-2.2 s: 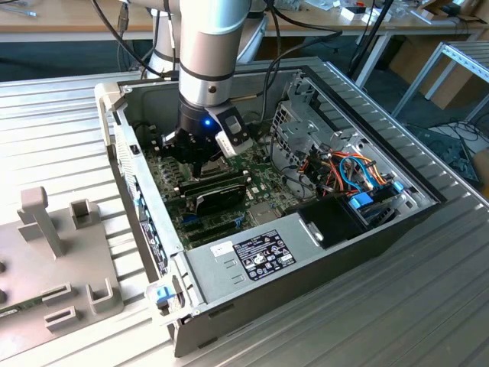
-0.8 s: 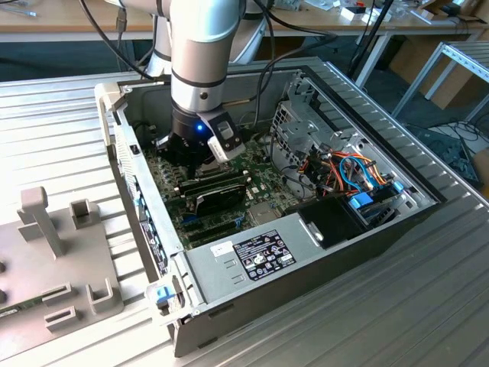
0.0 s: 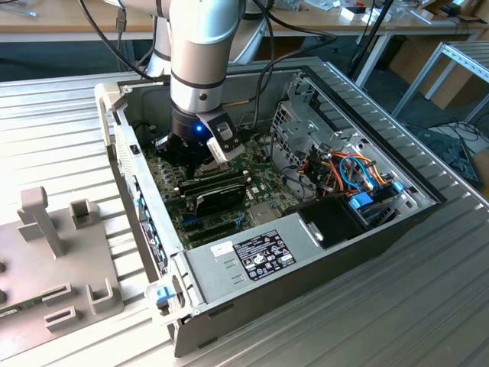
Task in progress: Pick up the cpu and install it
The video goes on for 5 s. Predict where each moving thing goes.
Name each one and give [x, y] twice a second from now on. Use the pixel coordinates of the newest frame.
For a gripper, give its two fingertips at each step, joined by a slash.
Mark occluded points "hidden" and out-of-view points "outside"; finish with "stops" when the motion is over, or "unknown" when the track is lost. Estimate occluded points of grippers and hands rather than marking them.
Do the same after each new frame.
gripper: [189, 176]/[188, 176] [189, 175]/[188, 175] [189, 173]/[189, 173] [189, 170]/[189, 170] [190, 164]/[190, 164] [191, 158]/[191, 158] [194, 157]/[193, 157] [201, 155]/[201, 155] [208, 154]/[208, 154] [210, 159]/[209, 159] [210, 163]/[209, 163]

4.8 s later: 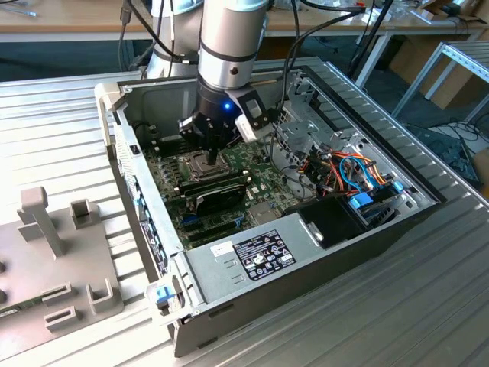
gripper: [210, 162]/[210, 162] [209, 166]/[209, 166] [206, 168]/[206, 168] [198, 175]/[197, 175] [197, 176]/[197, 176] [196, 177]/[196, 177] [196, 178]/[195, 178] stops

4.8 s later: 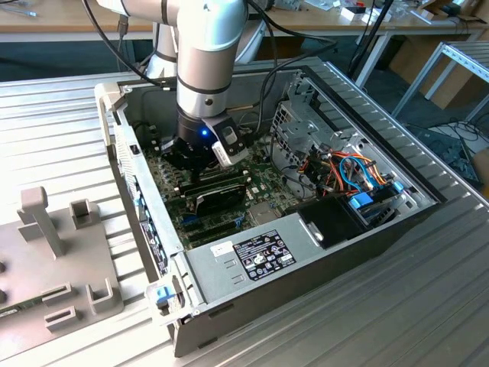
gripper: [193, 180]/[193, 180] [192, 181]/[192, 181] [192, 181]/[192, 181] [192, 181]/[192, 181] [192, 182]/[192, 182] [192, 182]/[192, 182] [193, 183]/[192, 183] [193, 182]/[192, 182] [193, 180]/[193, 180] [194, 175]/[193, 175] [195, 170]/[195, 170]

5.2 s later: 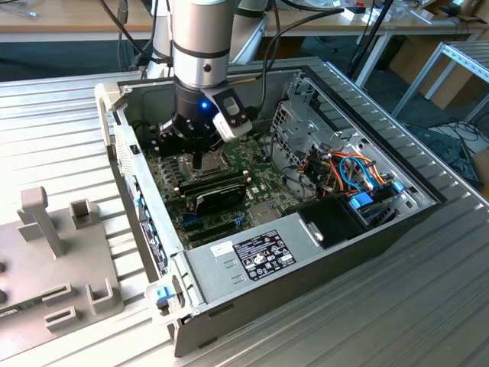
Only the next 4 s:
gripper: [196, 166]/[196, 166] [197, 163]/[197, 163] [197, 162]/[197, 162] [197, 161]/[197, 161] [196, 156]/[195, 156] [197, 152]/[197, 152] [207, 150]/[207, 150] [211, 149]/[211, 149] [215, 148]/[214, 148]

